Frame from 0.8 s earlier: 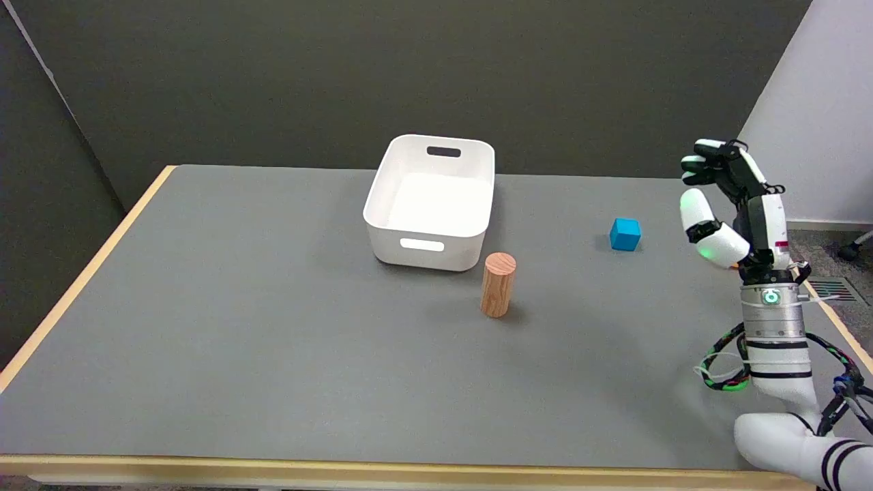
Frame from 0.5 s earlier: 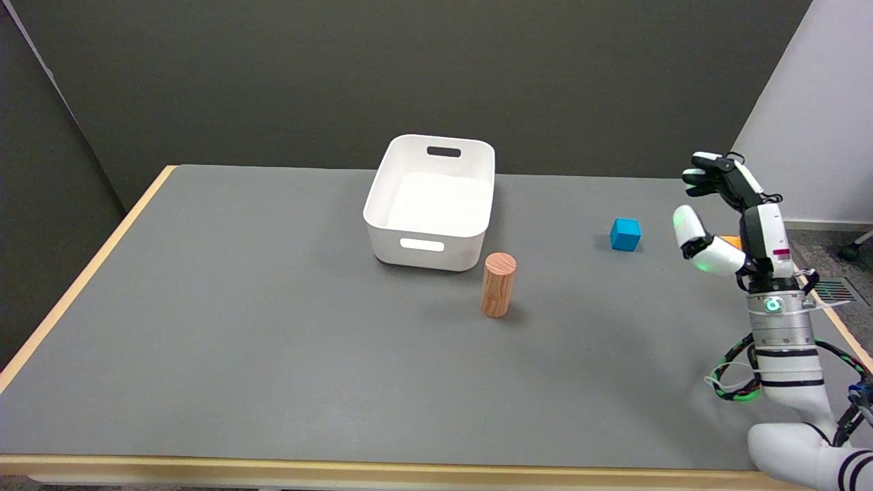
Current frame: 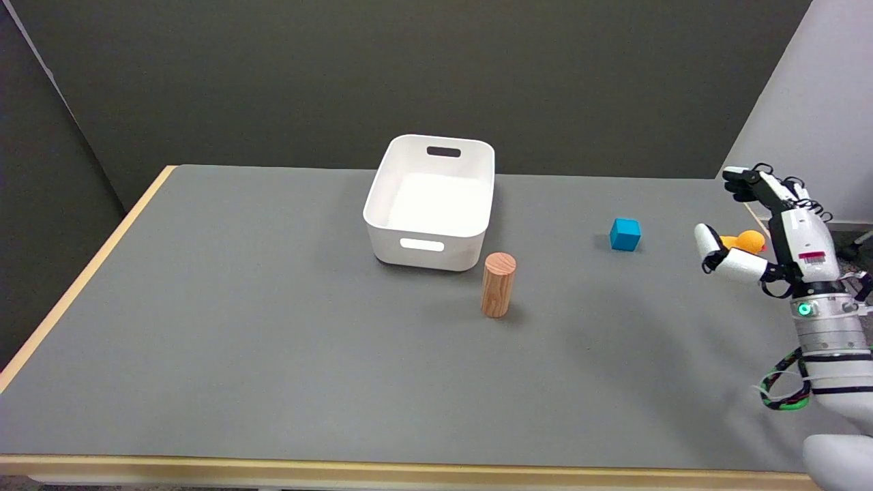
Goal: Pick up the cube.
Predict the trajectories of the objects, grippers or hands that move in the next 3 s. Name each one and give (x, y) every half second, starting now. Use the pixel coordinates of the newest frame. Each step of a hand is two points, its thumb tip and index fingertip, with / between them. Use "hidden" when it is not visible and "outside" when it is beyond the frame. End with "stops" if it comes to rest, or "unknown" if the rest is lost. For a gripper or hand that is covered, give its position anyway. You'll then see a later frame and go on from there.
white five-fingered robot hand: (701, 228)/(726, 173) (672, 217)/(693, 166) (633, 225)/(647, 178) (614, 238)/(625, 193) (617, 246)/(626, 210) (620, 250)/(628, 223) (612, 250)/(626, 221)

